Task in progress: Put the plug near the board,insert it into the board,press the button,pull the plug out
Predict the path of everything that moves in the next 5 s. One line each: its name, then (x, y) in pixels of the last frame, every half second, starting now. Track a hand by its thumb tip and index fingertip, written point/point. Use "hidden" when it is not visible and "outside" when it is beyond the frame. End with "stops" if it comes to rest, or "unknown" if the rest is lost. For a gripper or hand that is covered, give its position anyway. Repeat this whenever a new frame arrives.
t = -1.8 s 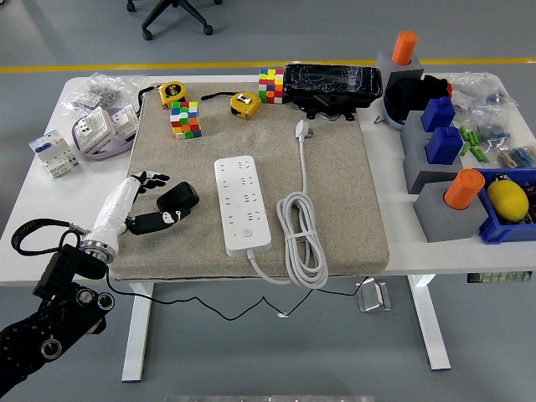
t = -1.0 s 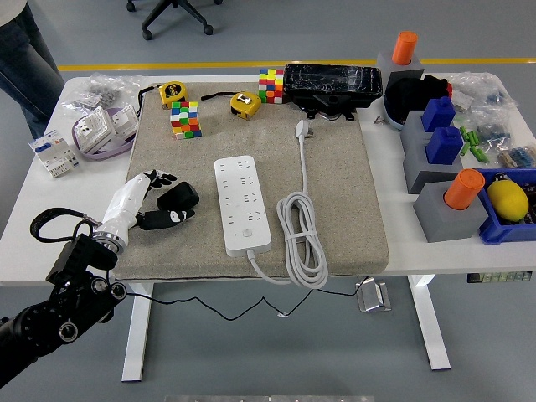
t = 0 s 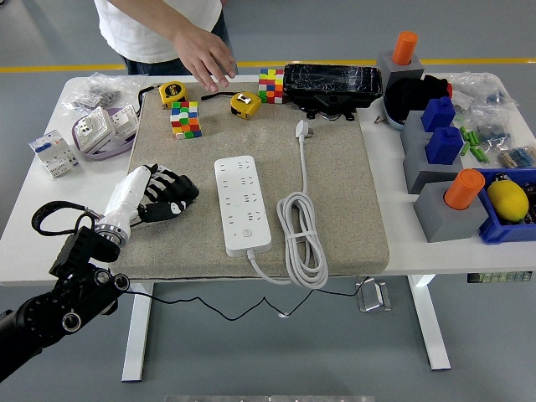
black power adapter plug: (178, 195) (201, 197) (214, 198) stops
left robot hand: (186, 203)/(183, 181) (206, 207)/(204, 179) (218, 210)/(216, 178) (217, 212)/(215, 179) (213, 214)/(212, 183) (210, 217)/(212, 184) (212, 205)/(208, 165) (212, 209)/(204, 166) (219, 219)/(205, 182) (232, 220)/(212, 188) (244, 217)/(221, 183)
human hand on the left: (234, 64)/(233, 76) (250, 117)/(243, 132) (260, 149)/(250, 166) stops

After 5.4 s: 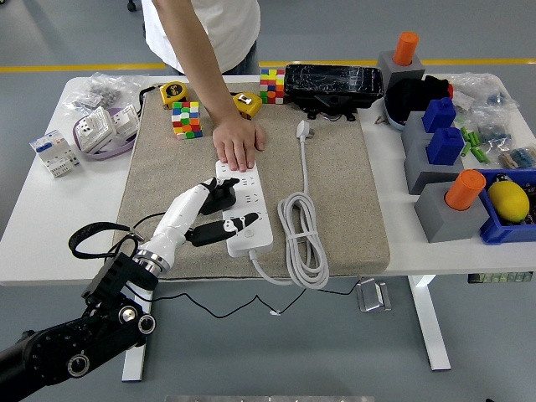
left robot hand: (257, 216)/(239, 180) (270, 214)/(253, 178) (273, 201)/(258, 167) (276, 216)/(263, 189) (254, 258)/(259, 220) (245, 271)/(254, 231) (242, 272)/(251, 233) (241, 272)/(250, 233) (247, 264)/(255, 224) (257, 224)/(258, 196) (245, 187)/(245, 179)
human hand on the left: (261, 149)/(251, 168) (261, 149)/(250, 168) (261, 149)/(250, 167) (261, 149)/(250, 167) (256, 141)/(247, 161) (181, 63)/(174, 76) (154, 25)/(147, 32) (158, 11)/(152, 14) (176, 12)/(170, 14) (178, 14)/(171, 17) outside
human hand on the right: outside outside outside outside outside (353, 2)/(358, 14) (276, 80)/(279, 101) (218, 138)/(220, 167) (217, 138)/(220, 167) (218, 138)/(220, 166) (191, 97)/(195, 115)

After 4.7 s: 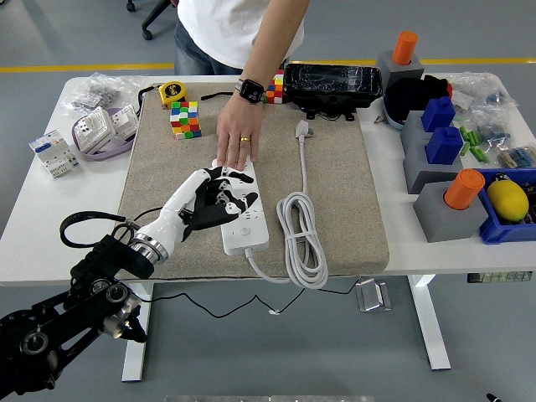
left robot hand: (256, 195)/(253, 181) (237, 181)/(240, 178) (237, 181)/(240, 178) (270, 240)/(269, 209) (244, 262)/(252, 219) (240, 269)/(249, 228) (240, 274)/(249, 232) (256, 222)/(258, 192) (248, 195)/(245, 166) (229, 204)/(230, 173) (224, 206)/(221, 175)
human hand on the left: outside outside outside outside outside outside (30, 62)/(24, 69) (72, 75)/(62, 86) (104, 63)/(97, 73) (222, 71)/(222, 91) (252, 124)/(247, 150)
human hand on the right: (219, 138)/(220, 166) (173, 70)/(178, 81) (102, 39)/(111, 44) outside outside outside outside outside outside outside outside

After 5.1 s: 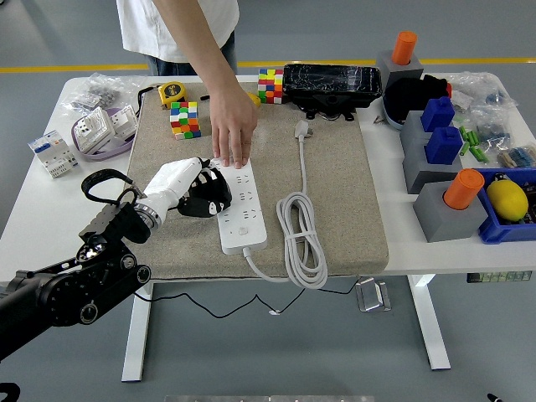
black power adapter plug: (210, 195) (214, 189) (184, 198) (176, 202) stops
left robot hand: (224, 206)/(219, 175) (226, 196)/(224, 167) (197, 202)/(193, 174) (189, 205)/(184, 178) (202, 192)/(188, 158) (163, 150)/(147, 134) (124, 133)/(114, 129) (105, 124)/(98, 122) (95, 123)/(89, 121) (88, 124)/(81, 123) (86, 121)/(80, 121)
right robot hand: (488, 395)/(508, 400) (487, 396)/(506, 400) (487, 396)/(506, 400) (486, 395)/(505, 400) (485, 395)/(504, 400) (484, 397)/(504, 400) (481, 392)/(503, 400) stops
human hand on the left: (253, 137)/(245, 163) (253, 136)/(245, 164) (253, 136)/(246, 164) (251, 136)/(246, 164) (215, 71)/(210, 94) (75, 13)/(70, 22) (53, 25)/(47, 30) outside outside outside outside

